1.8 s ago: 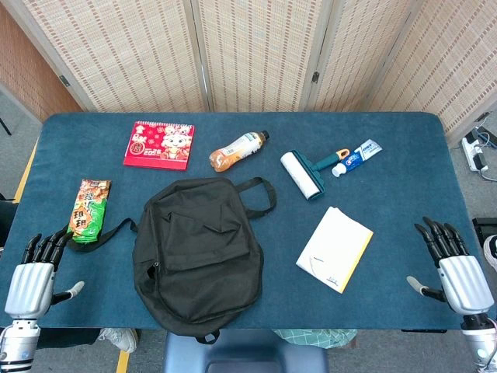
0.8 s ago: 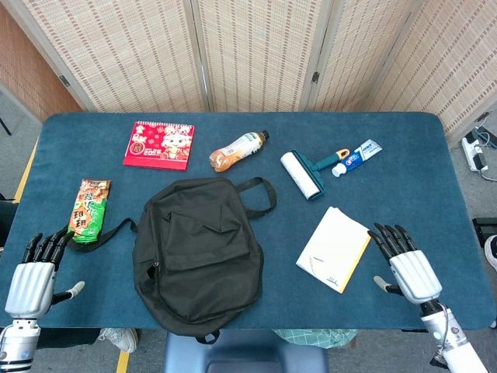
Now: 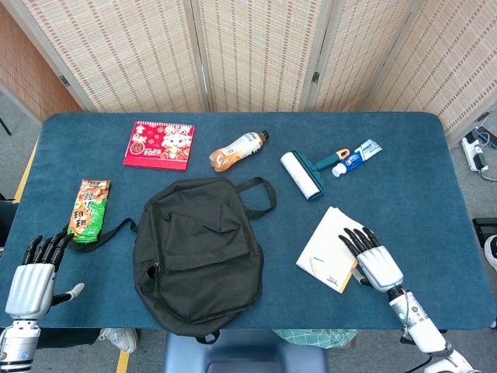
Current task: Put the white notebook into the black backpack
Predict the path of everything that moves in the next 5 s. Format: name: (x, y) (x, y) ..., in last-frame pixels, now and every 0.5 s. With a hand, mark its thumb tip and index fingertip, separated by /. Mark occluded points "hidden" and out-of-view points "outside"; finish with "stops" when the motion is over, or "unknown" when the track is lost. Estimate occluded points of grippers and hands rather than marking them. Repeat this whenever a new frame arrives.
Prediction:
white notebook: (335, 249) (335, 249) (334, 248) (333, 248) (328, 243) (321, 233) (314, 228) (310, 226) (310, 226) (312, 225) (320, 222)
left robot hand: (83, 284)/(73, 234) (83, 285)/(74, 235) (83, 286)/(73, 236) (82, 286)/(72, 237) (81, 287)/(70, 237) (81, 287)/(70, 237) (83, 286)/(73, 236) (83, 286)/(74, 236) (83, 286)/(73, 236) (83, 285)/(73, 235) (96, 280)/(93, 230)
right robot hand: (351, 269)/(339, 236) (353, 269)/(342, 238) (351, 267)/(339, 238) (349, 266)/(335, 238) (345, 260)/(330, 233) (334, 251)/(319, 224) (324, 247)/(309, 218) (318, 245)/(308, 222) (319, 246)/(315, 233) (323, 244)/(323, 237) (332, 238)/(332, 232)

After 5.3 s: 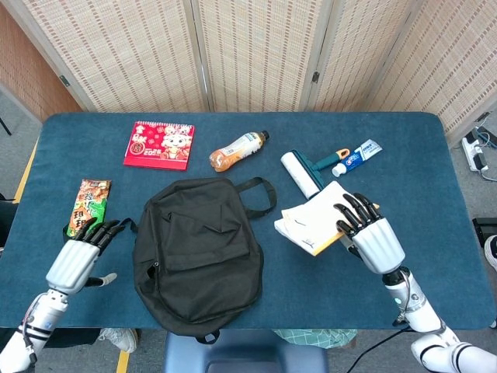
white notebook: (326, 218) (330, 220) (332, 223) (332, 223) (332, 223) (328, 229) (303, 257) (257, 296) (220, 307) (194, 300) (193, 281)
left robot hand: (116, 275)/(124, 227) (149, 302)/(174, 261) (167, 311)/(197, 275) (178, 309)/(204, 277) (186, 296)/(203, 270) (185, 275)/(196, 257) (181, 241)/(182, 228) (179, 217)/(173, 207) (177, 212)/(169, 203) (173, 213)/(166, 204) (170, 213)/(162, 204)
right robot hand: (339, 234)/(339, 228) (345, 238)/(344, 230) (347, 240)/(346, 231) (347, 240)/(346, 232) (348, 240)/(346, 232) (345, 246)/(344, 238) (329, 273)/(326, 265) (286, 306)/(281, 298) (246, 312)/(238, 304) (213, 304)/(203, 295) (211, 284)/(200, 277)

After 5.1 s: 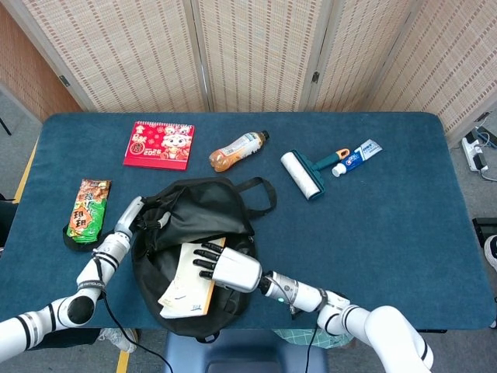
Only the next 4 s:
white notebook: (193, 278) (196, 267) (202, 263) (210, 263) (210, 263) (210, 263) hidden hidden hidden
left robot hand: (169, 213)/(162, 204) (169, 214)/(162, 204) (171, 215)/(163, 205) (172, 216)/(164, 205) (175, 224)/(168, 210) (172, 265)/(177, 225) (146, 265)/(148, 218) (106, 253)/(99, 213) (80, 260)/(68, 223)
right robot hand: (211, 281)/(200, 274) (213, 266)/(204, 259) (216, 263)/(209, 254) (219, 263)/(198, 245) (228, 264)/(206, 247) (269, 264)/(246, 243) (308, 254)/(285, 222) (352, 252)/(342, 210) (390, 258)/(391, 210)

